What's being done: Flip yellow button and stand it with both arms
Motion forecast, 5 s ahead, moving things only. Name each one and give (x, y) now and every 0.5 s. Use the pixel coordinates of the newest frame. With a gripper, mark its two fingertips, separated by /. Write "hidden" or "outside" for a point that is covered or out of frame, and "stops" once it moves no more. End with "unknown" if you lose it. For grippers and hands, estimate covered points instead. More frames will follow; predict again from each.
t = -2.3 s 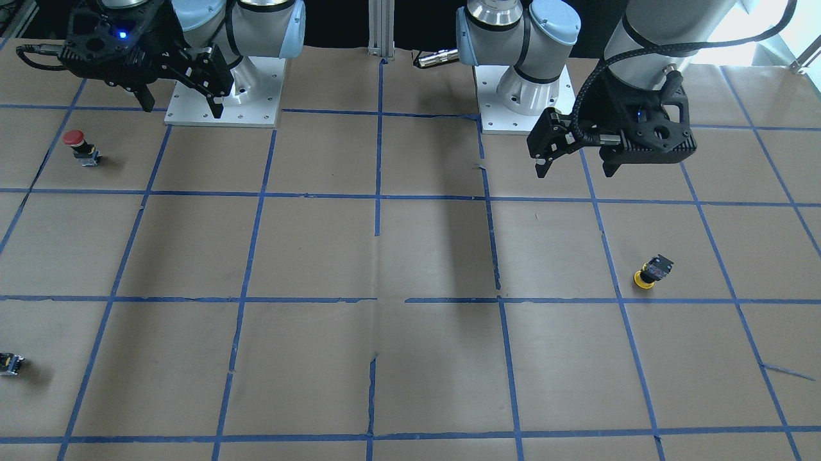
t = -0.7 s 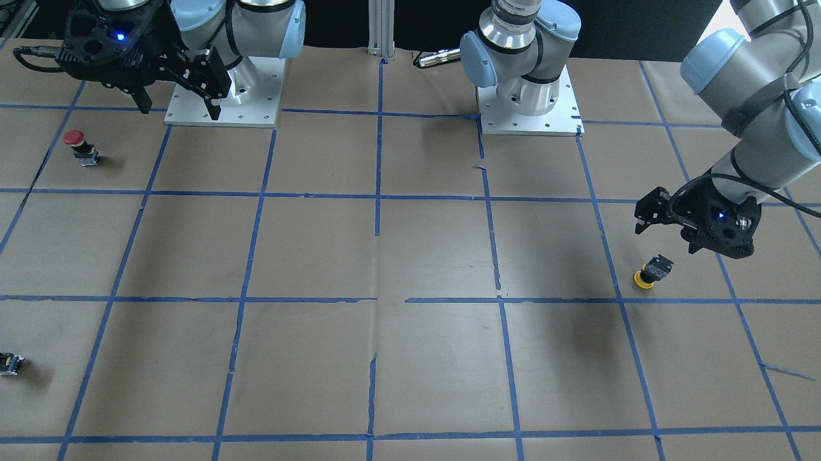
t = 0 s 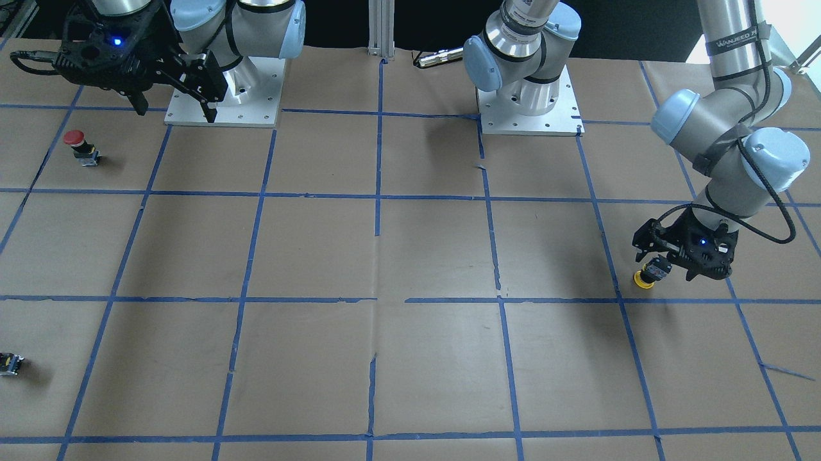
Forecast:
yellow push button: (653, 271) (651, 273) (649, 275) (591, 255) (509, 226) (431, 195) (394, 153) (357, 110) (349, 101) stops
robot's left gripper: (685, 276)/(639, 259) (685, 283)/(641, 265) (667, 282)/(648, 273) (643, 273)/(625, 264) (554, 246)/(539, 237) (448, 204)/(434, 194) (395, 148)/(386, 135) (368, 121)/(360, 107) stops
robot's right gripper: (209, 118)/(146, 111) (204, 119)/(140, 110) (207, 122)/(144, 113) (211, 118)/(149, 109) (224, 124)/(166, 117) (251, 136)/(213, 123) (252, 136)/(241, 117) (276, 124)/(272, 104) (311, 121)/(300, 103) (333, 107)/(319, 93) (339, 104)/(326, 91)

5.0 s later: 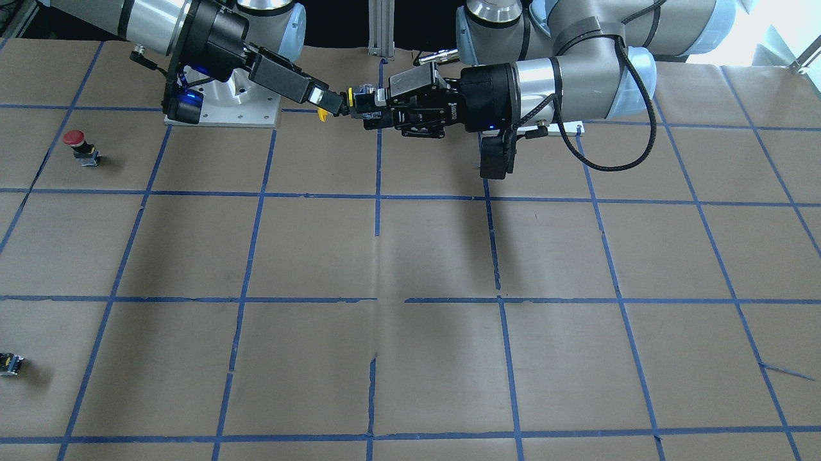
yellow push button: (349, 101) (348, 102) (341, 107) (334, 113) (312, 124) (250, 151) (201, 160) (149, 168) (96, 173) (63, 183) (46, 202)
robot's left gripper: (363, 120)/(355, 106) (362, 120)/(355, 106) (362, 119)/(355, 104) (373, 123)/(358, 93) (418, 157)/(398, 129) (487, 194)/(454, 178) (551, 187)/(498, 183) (608, 168)/(547, 171) stops
robot's right gripper: (338, 104)/(326, 91) (337, 107)/(327, 94) (339, 106)/(334, 99) (337, 107)/(332, 99) (292, 130)/(288, 121) (241, 150)/(231, 145) (207, 153)/(190, 155) (148, 170)/(127, 177) (97, 169)/(76, 182) (64, 174)/(44, 189) (48, 195)/(32, 211)

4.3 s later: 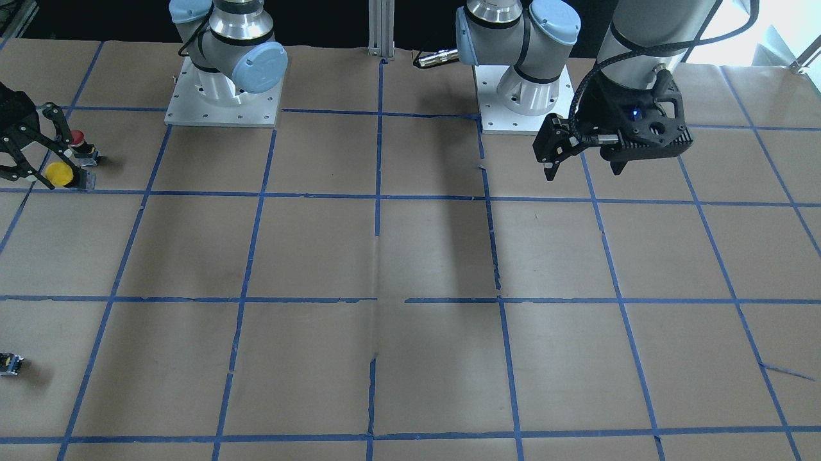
yellow push button: (69, 177) (52, 195) (43, 211) (39, 225) (42, 237) stops
robot's right gripper: (75, 171)/(54, 186) (51, 187)/(33, 203) (43, 202)/(29, 217) (43, 216)/(29, 230) (42, 229)/(29, 244) (46, 230)/(32, 246) (39, 214)/(5, 248) (23, 196)/outside (45, 154)/outside (93, 115)/(34, 124) (140, 107)/(89, 98)

